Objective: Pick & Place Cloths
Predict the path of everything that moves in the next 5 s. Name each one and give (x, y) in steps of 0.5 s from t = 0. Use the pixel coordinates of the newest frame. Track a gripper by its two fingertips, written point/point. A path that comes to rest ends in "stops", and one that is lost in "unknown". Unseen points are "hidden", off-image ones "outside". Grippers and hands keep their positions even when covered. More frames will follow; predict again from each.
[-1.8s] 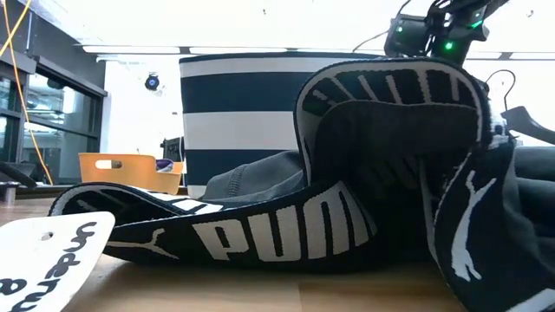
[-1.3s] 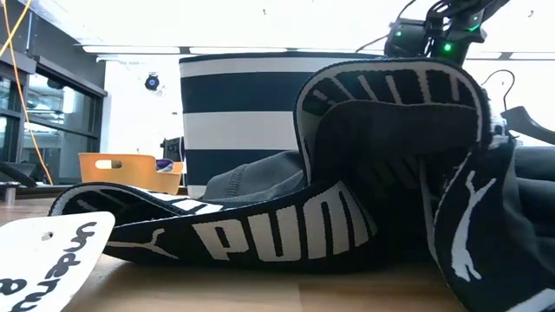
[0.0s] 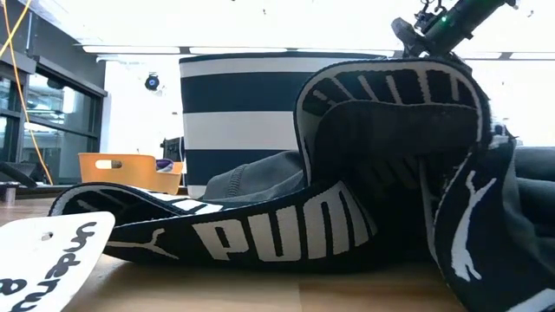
robot's left gripper: outside outside outside (209, 13)/(209, 4) (178, 3)/outside (145, 4)/outside (124, 22)/(111, 2) (117, 38)/(104, 18) (129, 71)/(121, 54) (132, 70)/(130, 67) (142, 80)/(142, 79)
robot's right gripper: (393, 79)/(399, 83) (378, 60)/(378, 60) (375, 23)/(375, 23) outside outside outside outside (465, 24)/(404, 78) (444, 122)/(380, 145) (448, 108)/(374, 134) (457, 218)/(382, 217)

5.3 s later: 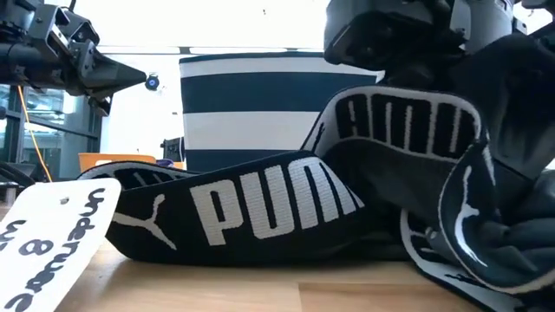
dark gray Puma underwear: (356, 199) (356, 200) (344, 191) (285, 102) (320, 36) (370, 9) (419, 11) (451, 20) (449, 29) (434, 47) (439, 77)
robot's right gripper: (486, 275)/(412, 262) (404, 261)/(401, 261) (339, 191)/(339, 192) (300, 19)/(300, 20) outside outside outside outside outside outside (434, 42)/(434, 42)

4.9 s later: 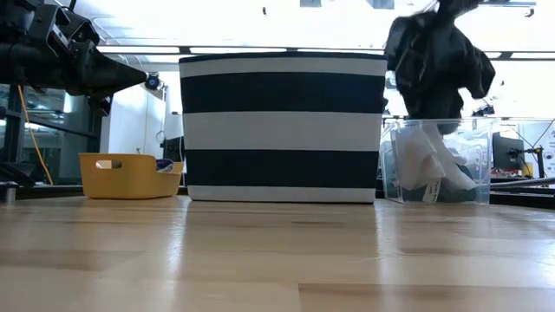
dark gray Puma underwear: (437, 71) (445, 99) (452, 124) (451, 133) (451, 134) (451, 135) (451, 135) (449, 136) (447, 138) (443, 142) (442, 145)
robot's right gripper: (432, 30)/(433, 30) (434, 71)/(434, 71) (428, 111)/(428, 111) (422, 135)/(422, 135) (414, 114)/(420, 113) (448, 96)/(469, 98) (471, 105)/(494, 103) (464, 115)/(479, 114) (451, 113)/(451, 113) (424, 132)/(424, 132) (423, 147)/(423, 147)

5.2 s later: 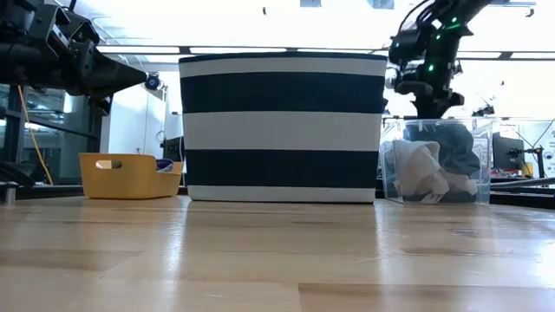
dark gray Puma underwear: (442, 146) (442, 146) (442, 146) (441, 148) (441, 149) (439, 142) (433, 127) (441, 132) (442, 139) stops
robot's right gripper: (423, 135)/(423, 135) (442, 115)/(451, 117) (443, 129)/(449, 129) (434, 149)/(434, 149) (431, 162)/(431, 162) (435, 130)/(435, 130) (411, 51)/(411, 51) (428, 84)/(428, 84) (430, 103)/(430, 103) (427, 110)/(430, 110) (426, 106)/(433, 106)

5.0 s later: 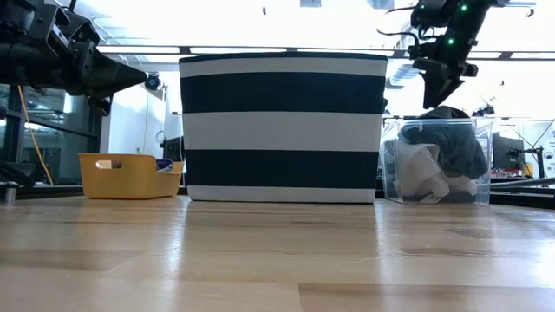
dark gray Puma underwear: (443, 140) (444, 145) (444, 148) stops
robot's right gripper: (426, 107)/(433, 107) (440, 114)/(448, 116) (428, 150)/(437, 150) (427, 142)/(435, 141) (416, 82)/(422, 88) (401, 32)/(401, 48) (386, 12)/(384, 31) (410, 15)/(403, 36) (424, 33)/(416, 54) (439, 67)/(430, 87) (435, 71)/(429, 92)

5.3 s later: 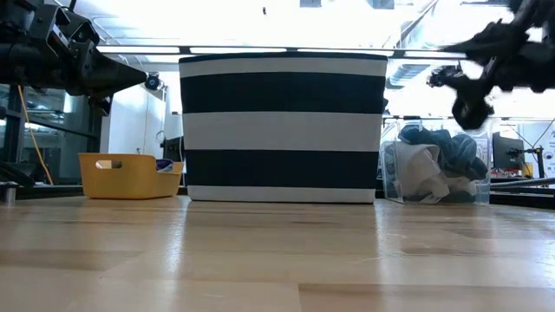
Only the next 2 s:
robot's right gripper: (434, 58)/(426, 79) (459, 40)/(439, 56) (438, 61)/(426, 74) stops

